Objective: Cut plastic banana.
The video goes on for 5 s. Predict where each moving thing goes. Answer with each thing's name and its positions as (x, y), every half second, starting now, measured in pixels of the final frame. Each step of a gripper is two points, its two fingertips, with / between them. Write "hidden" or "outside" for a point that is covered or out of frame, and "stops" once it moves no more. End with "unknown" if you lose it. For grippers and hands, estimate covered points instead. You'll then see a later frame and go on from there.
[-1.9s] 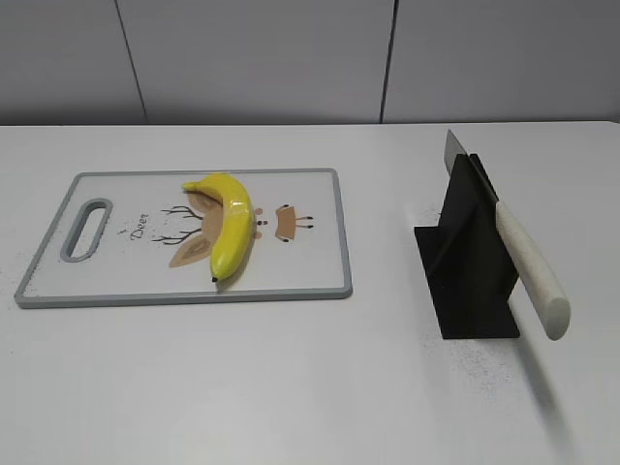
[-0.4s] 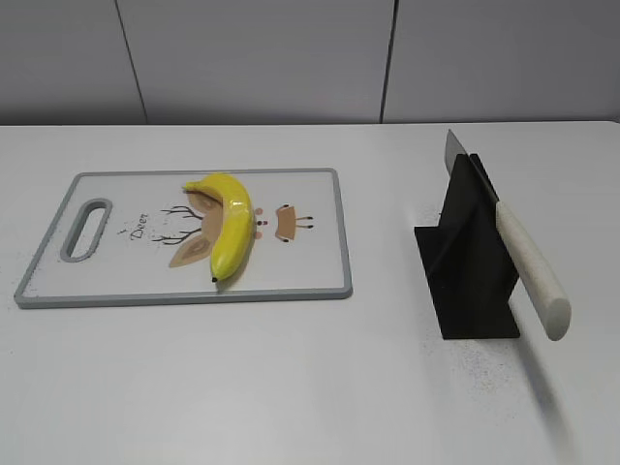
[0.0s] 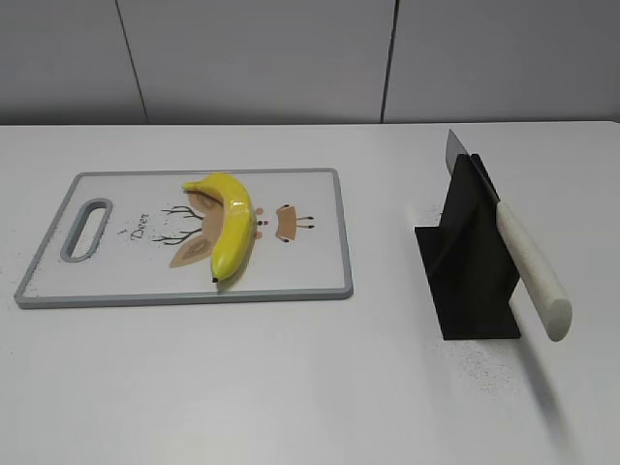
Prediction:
white-handled kitchen knife: (500, 224) (500, 224) (500, 224) (500, 224) (500, 224) (500, 225) (501, 226) (497, 173) (490, 102) (483, 32) (397, 37)
robot's right gripper: outside outside outside (543, 258)/(613, 249) (506, 300)/(567, 292) (499, 312)/(543, 313) (516, 318)/(538, 319) (535, 284)/(557, 286) (567, 194)/(590, 195) (540, 113)/(559, 106) (476, 93)/(486, 82)

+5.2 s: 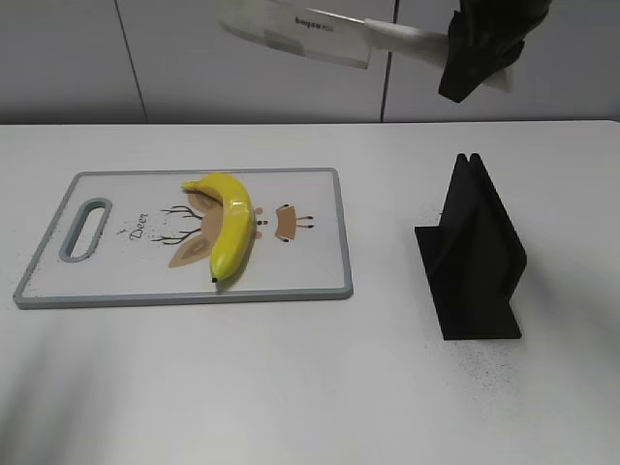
white-handled kitchen knife: (355, 42) (295, 92) (286, 122) (279, 141) (274, 145) (272, 180) (274, 184) (269, 147) (266, 128) (266, 109) (318, 33)
robot's left gripper: outside (15, 51)/(27, 100) (117, 96)/(115, 140) (152, 125)/(150, 158) (157, 155)/(157, 157) (179, 209)/(179, 211) (180, 205)/(180, 207) (164, 152)/(164, 153) (167, 111)/(171, 142) (114, 33)/(153, 77) outside/(29, 101)
robot's right gripper: (452, 93)/(458, 81) (409, 126)/(409, 115) (383, 163)/(382, 152) (374, 159)/(373, 148) (370, 162)/(369, 152) (362, 212)/(361, 203) (363, 207)/(362, 198) (364, 154)/(363, 144) (361, 147)/(361, 137) (362, 133)/(363, 123) (377, 86)/(387, 79)

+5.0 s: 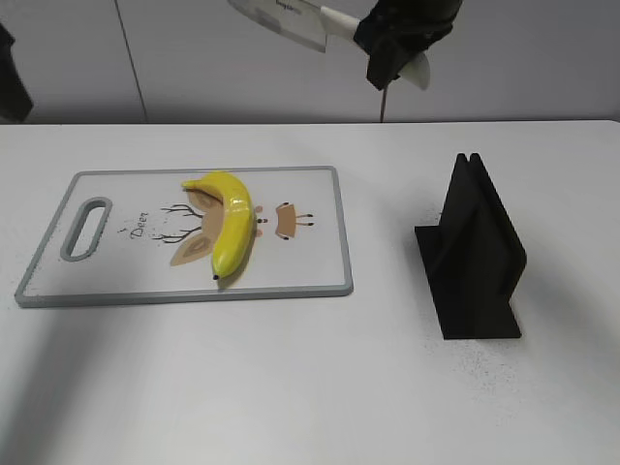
white-handled kitchen knife: (322, 27) (381, 44) (450, 103) (512, 144) (548, 181) (563, 205) (551, 197) (529, 209) (510, 226) (504, 232) (504, 233)
robot's left gripper: outside/(19, 112) outside outside outside stops
robot's right gripper: (379, 82)/(389, 76) (417, 95)/(432, 91) (487, 169)/(506, 166) (548, 227)/(569, 225) (596, 294)/(618, 295) (594, 315)/(616, 318) (567, 294)/(589, 296) (544, 299)/(565, 300) (532, 314)/(552, 314) (500, 300)/(572, 303) (514, 142)/(594, 134)

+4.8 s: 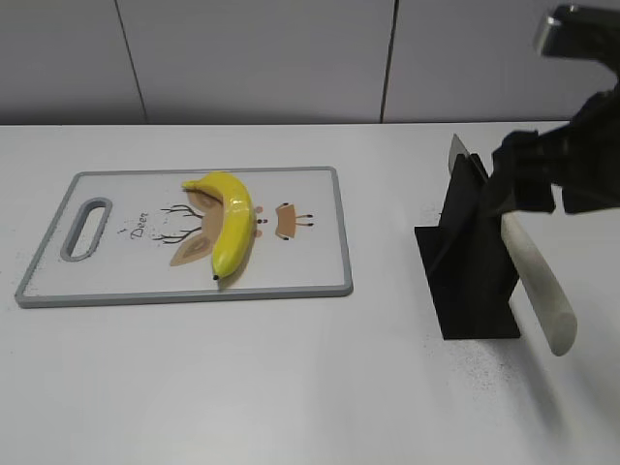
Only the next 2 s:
robot's right gripper: (488, 214)/(565, 216) (618, 109)/outside outside outside outside

